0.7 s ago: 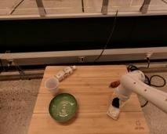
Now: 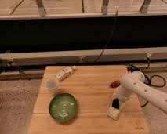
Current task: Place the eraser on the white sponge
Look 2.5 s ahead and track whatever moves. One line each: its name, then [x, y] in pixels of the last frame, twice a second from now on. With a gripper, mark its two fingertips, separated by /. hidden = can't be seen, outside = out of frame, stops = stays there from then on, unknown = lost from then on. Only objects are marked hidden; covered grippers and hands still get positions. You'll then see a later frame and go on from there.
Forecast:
robot's right gripper: [115, 102]/[114, 101] [116, 103]/[113, 100] [117, 104]/[112, 100] [117, 105]/[112, 99] [119, 108]/[110, 98] [122, 110]/[108, 96]

